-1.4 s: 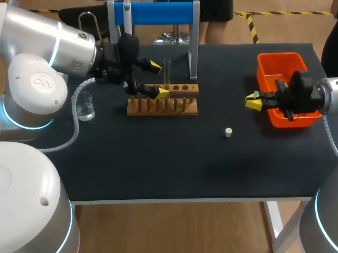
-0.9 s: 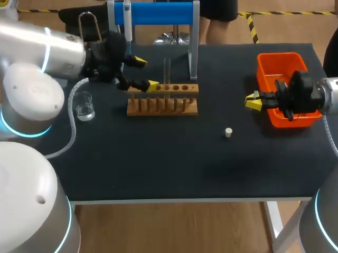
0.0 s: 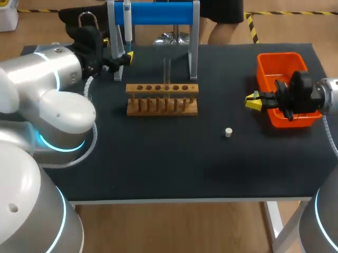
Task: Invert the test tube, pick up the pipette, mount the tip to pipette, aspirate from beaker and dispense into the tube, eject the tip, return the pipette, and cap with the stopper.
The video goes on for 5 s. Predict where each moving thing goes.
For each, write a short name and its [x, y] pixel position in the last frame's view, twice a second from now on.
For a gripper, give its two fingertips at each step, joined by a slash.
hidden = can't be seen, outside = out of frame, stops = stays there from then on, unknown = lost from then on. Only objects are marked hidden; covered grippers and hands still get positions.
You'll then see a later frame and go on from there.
robot's left gripper: [109, 43]/[131, 53] [106, 29]/[131, 36] [109, 22]/[134, 26] [114, 19]/[138, 23] [115, 16]/[137, 20] [116, 14]/[135, 16] [118, 13]/[138, 15] [122, 13]/[135, 15] [122, 12]/[134, 13] stops

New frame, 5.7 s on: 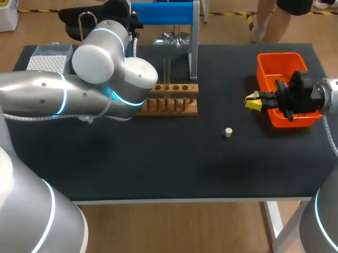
white and blue pipette: [128, 27] [128, 27] [128, 27] [128, 27] [128, 27] [129, 24] [130, 18] [129, 18] stops
robot's left gripper: [123, 12]/[132, 13] [122, 12]/[132, 12] [122, 13]/[131, 13] [123, 13]/[132, 14] [125, 13]/[131, 13] [125, 7]/[132, 8] outside/[137, 1] outside outside [128, 2]/[134, 5] [128, 2]/[132, 6]

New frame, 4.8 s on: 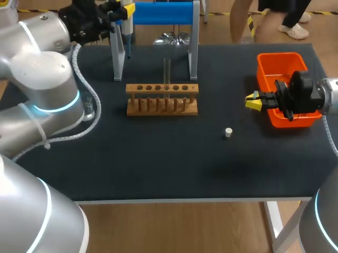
white and blue pipette: [127, 20] [126, 19] [139, 14] [160, 21] [167, 26] [167, 27] [168, 27] [169, 27] [170, 27] [170, 29] [170, 31]
robot's left gripper: [129, 1]/[133, 5] outside/[131, 4] outside outside/[169, 6] [172, 4]/[175, 10] [172, 5]/[176, 11] [172, 5]/[176, 11] [175, 5]/[178, 11] [176, 4]/[178, 10] [175, 6]/[178, 12] [175, 8]/[178, 14]

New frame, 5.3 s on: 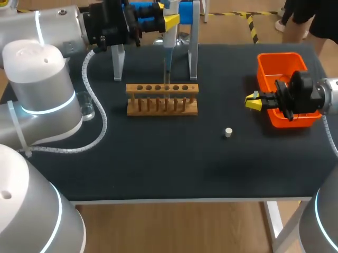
translucent blue pipette tip: [255, 101] [255, 101] [252, 101] [242, 100] [225, 98] [210, 94] [195, 90] [183, 88] [176, 88] [171, 88] [169, 86]
robot's right gripper: [244, 103]/[244, 101] [244, 103]/[244, 101] [244, 103]/[244, 101] [234, 103]/[233, 101] [214, 101]/[214, 99] [198, 94]/[198, 93] [183, 89]/[183, 87] [174, 90]/[174, 89] [167, 90]/[167, 89] [162, 90]/[162, 89] [161, 88]/[160, 87]

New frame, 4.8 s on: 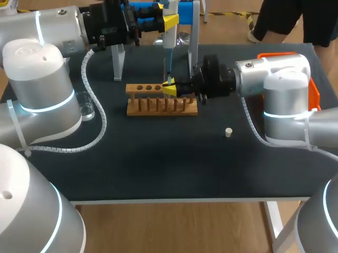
translucent blue pipette tip: [169, 87] [169, 85] [168, 84] [168, 83] [167, 82] [168, 81] [168, 83] [168, 83] [168, 83] [170, 82] [170, 79]
robot's right gripper: [161, 89]/[160, 88] [160, 87]/[160, 86] [160, 85]/[160, 84] [159, 84]/[159, 83] [158, 83]/[158, 81] [159, 81]/[159, 80] [160, 84]/[160, 82] [159, 83]/[159, 82] [159, 84]/[159, 82] [161, 82]/[161, 81] [160, 78]/[160, 77]

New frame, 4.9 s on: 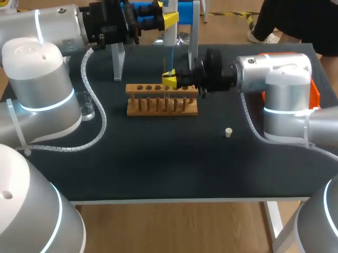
white and blue pipette: [170, 30] [170, 30] [170, 31] [170, 31] [170, 31] [170, 31] [151, 32] [127, 33] [104, 34] [81, 35] [74, 38]
translucent blue pipette tip: [170, 79] [169, 78] [168, 78] [168, 78] [168, 78] [168, 78] [152, 76] [131, 76] [110, 76] [89, 76] [83, 79]
robot's left gripper: [176, 8]/[178, 14] [176, 5]/[178, 11] [176, 10]/[178, 15] [176, 10]/[178, 15] [176, 10]/[178, 15] [176, 10]/[178, 15] [158, 9]/[161, 16] [120, 12]/[122, 18] [95, 15]/[98, 21] [84, 18]/[87, 23] [75, 20]/[78, 25]
robot's right gripper: [161, 80]/[160, 78] [160, 75]/[160, 73] [169, 92]/[166, 77] [202, 109]/[198, 86] [224, 112]/[220, 90] stops

